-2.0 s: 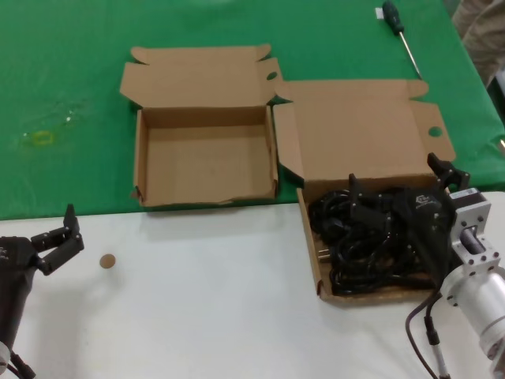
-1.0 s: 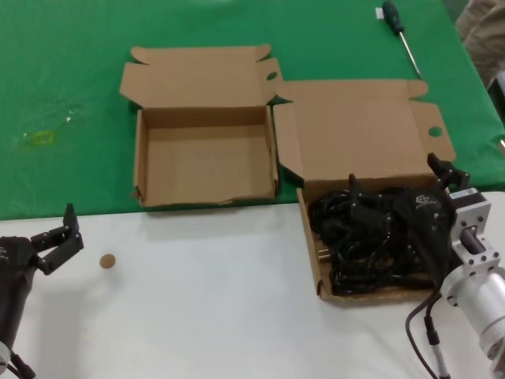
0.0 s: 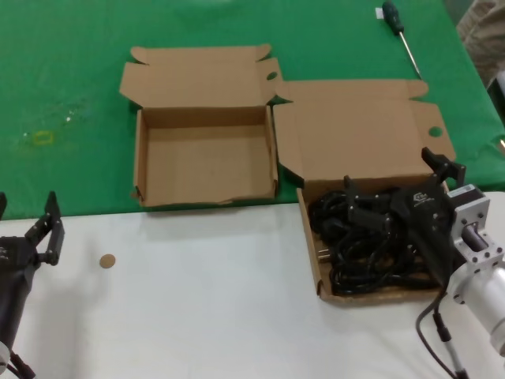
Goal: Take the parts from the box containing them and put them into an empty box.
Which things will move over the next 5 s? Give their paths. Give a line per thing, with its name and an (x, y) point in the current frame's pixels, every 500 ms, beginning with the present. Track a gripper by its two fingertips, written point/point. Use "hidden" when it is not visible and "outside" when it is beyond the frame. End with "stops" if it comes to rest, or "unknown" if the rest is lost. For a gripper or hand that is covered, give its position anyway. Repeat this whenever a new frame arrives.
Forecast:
black bundled power cord: (377, 242) (377, 242) (377, 242) (377, 242) (377, 242) (377, 242) (377, 241) (379, 232) (383, 220) (364, 204) (309, 175)
robot's left gripper: (5, 201)/(53, 198) (20, 197)/(40, 196) (26, 196)/(34, 196) stops
robot's right gripper: (350, 181)/(425, 154) (349, 195)/(414, 145) (362, 214)/(399, 136) (394, 245)/(388, 162) (419, 261)/(391, 189) (410, 255)/(381, 190) (400, 248)/(379, 201) (392, 239)/(381, 213) (391, 235)/(385, 222) (393, 209)/(390, 199) (339, 169)/(338, 159)

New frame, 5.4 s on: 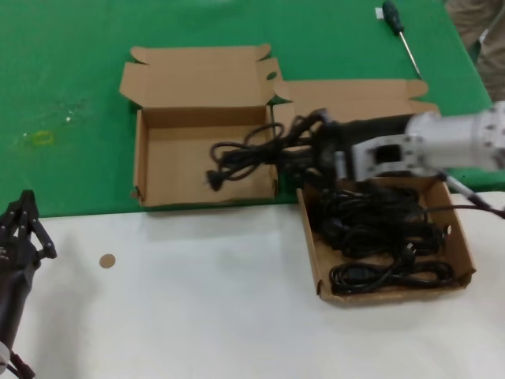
black bundled power cord: (264, 151) (216, 146) (211, 147) (213, 151) (215, 155) stops
robot's left gripper: (27, 196)/(34, 196) (27, 196)/(34, 196) (27, 196)/(34, 196) (27, 196)/(34, 196) (27, 196)/(34, 196) (27, 196)/(34, 196) (25, 196)/(36, 196) (12, 199)/(47, 197) outside/(60, 200) outside/(70, 205) outside/(71, 206)
robot's right gripper: (272, 160)/(270, 150) (222, 150)/(220, 141) (214, 152)/(213, 143) (214, 151)/(212, 139) (224, 159)/(218, 127) (240, 162)/(231, 108) (241, 172)/(237, 99) (239, 175)/(257, 101) (252, 174)/(292, 108) (281, 173)/(339, 122) (325, 176)/(395, 144)

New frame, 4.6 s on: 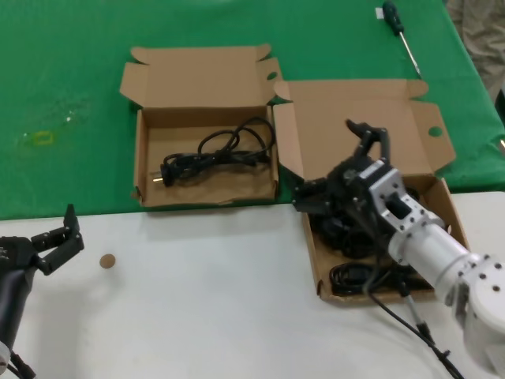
robot's right gripper: (289, 174)/(350, 126) (335, 177)/(407, 150) (355, 180)/(430, 160) stops

